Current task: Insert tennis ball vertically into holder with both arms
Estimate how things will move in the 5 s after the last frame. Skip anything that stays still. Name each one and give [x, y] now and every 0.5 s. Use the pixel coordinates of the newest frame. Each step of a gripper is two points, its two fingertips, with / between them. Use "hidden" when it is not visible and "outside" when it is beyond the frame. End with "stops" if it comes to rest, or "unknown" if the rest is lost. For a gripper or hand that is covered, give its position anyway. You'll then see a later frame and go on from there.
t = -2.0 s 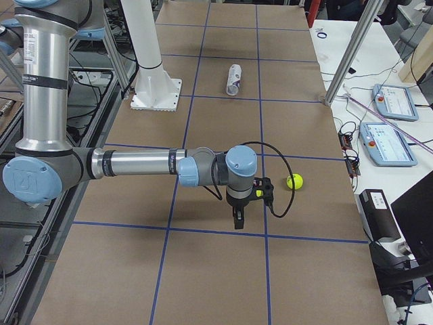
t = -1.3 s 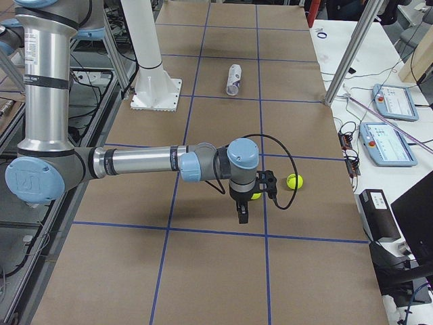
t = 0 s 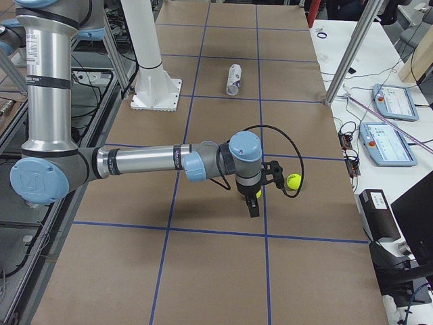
robot's left gripper: outside outside/[266, 5] [279, 18]/[267, 23] [268, 40]/[254, 43] [257, 56]/[242, 57] [250, 68]/[235, 70] [243, 76]/[228, 77] [240, 83]/[226, 84] [240, 86]/[226, 88] [241, 90]/[227, 91] [241, 92]/[228, 94]

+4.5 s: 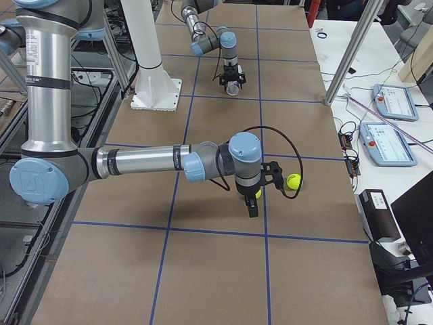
clear tennis ball can: [233, 80] [234, 78] [235, 77] [237, 75] [239, 73] [242, 71] [243, 75] [245, 80] [245, 83] stops
robot's left gripper: [241, 90]/[226, 91] [241, 92]/[228, 94] [241, 91]/[229, 92] [248, 80]/[235, 83] [250, 73]/[237, 77] [252, 66]/[238, 69] [256, 64]/[243, 68] [256, 69]/[244, 72] [254, 72]/[239, 75] [255, 71]/[241, 75] [261, 63]/[247, 67]

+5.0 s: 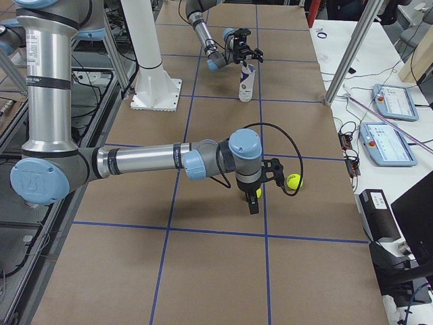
robot's left gripper: [262, 62]/[247, 67] [264, 57]/[249, 61] [260, 54]/[246, 57] [256, 60]/[241, 62] [250, 70]/[236, 71] [253, 71]/[238, 72] [255, 72]/[240, 75] stops
robot's right gripper: [249, 188]/[254, 211] [249, 188]/[254, 211] [249, 188]/[254, 211] [249, 189]/[253, 211] [248, 189]/[253, 212] [249, 189]/[253, 211] [249, 189]/[253, 211] [249, 189]/[253, 211] [250, 188]/[254, 210] [254, 175]/[256, 195] [257, 175]/[258, 194]

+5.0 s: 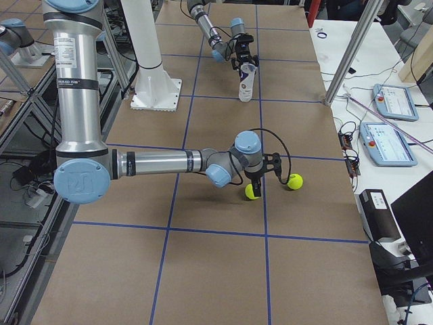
yellow tennis ball: [253, 192] [254, 190] [255, 188] [258, 179] [272, 138] [267, 93] [262, 65] [256, 63] [251, 60] [248, 64] [248, 73]
robot's right gripper: [257, 176]/[259, 194] [257, 178]/[259, 196] [255, 183]/[257, 199] [259, 176]/[261, 188] [276, 132]/[275, 144] [276, 83]/[273, 95] [263, 55]/[258, 66] [254, 57]/[249, 67] [252, 58]/[248, 68] [254, 57]/[249, 68] [254, 55]/[248, 68]

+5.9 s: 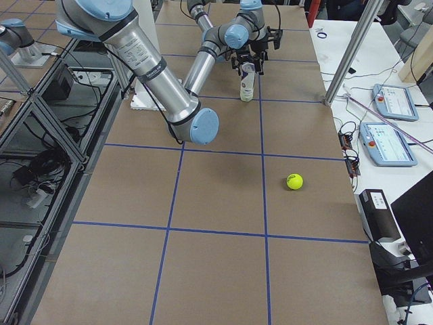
yellow tennis ball: [294, 181] [294, 181] [294, 181] [294, 181] [294, 181] [295, 182] [296, 182] [295, 154] [291, 115] [277, 83] [263, 56]
robot's right gripper: [265, 62]/[261, 75] [283, 93]/[283, 106] [303, 136]/[308, 152] [307, 158]/[313, 175] [299, 169]/[305, 186] [292, 174]/[298, 189] [291, 179]/[296, 192] [297, 159]/[300, 170] [289, 113]/[289, 124] [273, 66]/[271, 78] [262, 52]/[260, 63]

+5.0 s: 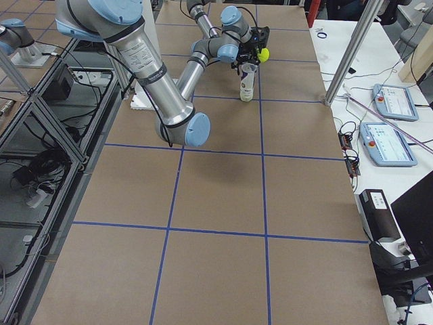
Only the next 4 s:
yellow tennis ball: [262, 54] [257, 57] [252, 59] [251, 63] [250, 66] [250, 68] [250, 69] [249, 73] [248, 82]
robot's right gripper: [262, 52]/[259, 63] [254, 55]/[251, 66] [251, 58]/[248, 68] [251, 52]/[246, 65] [250, 51]/[246, 64] [249, 53]/[246, 65] [249, 63]/[249, 64] [249, 67]/[249, 67] [249, 61]/[249, 61]

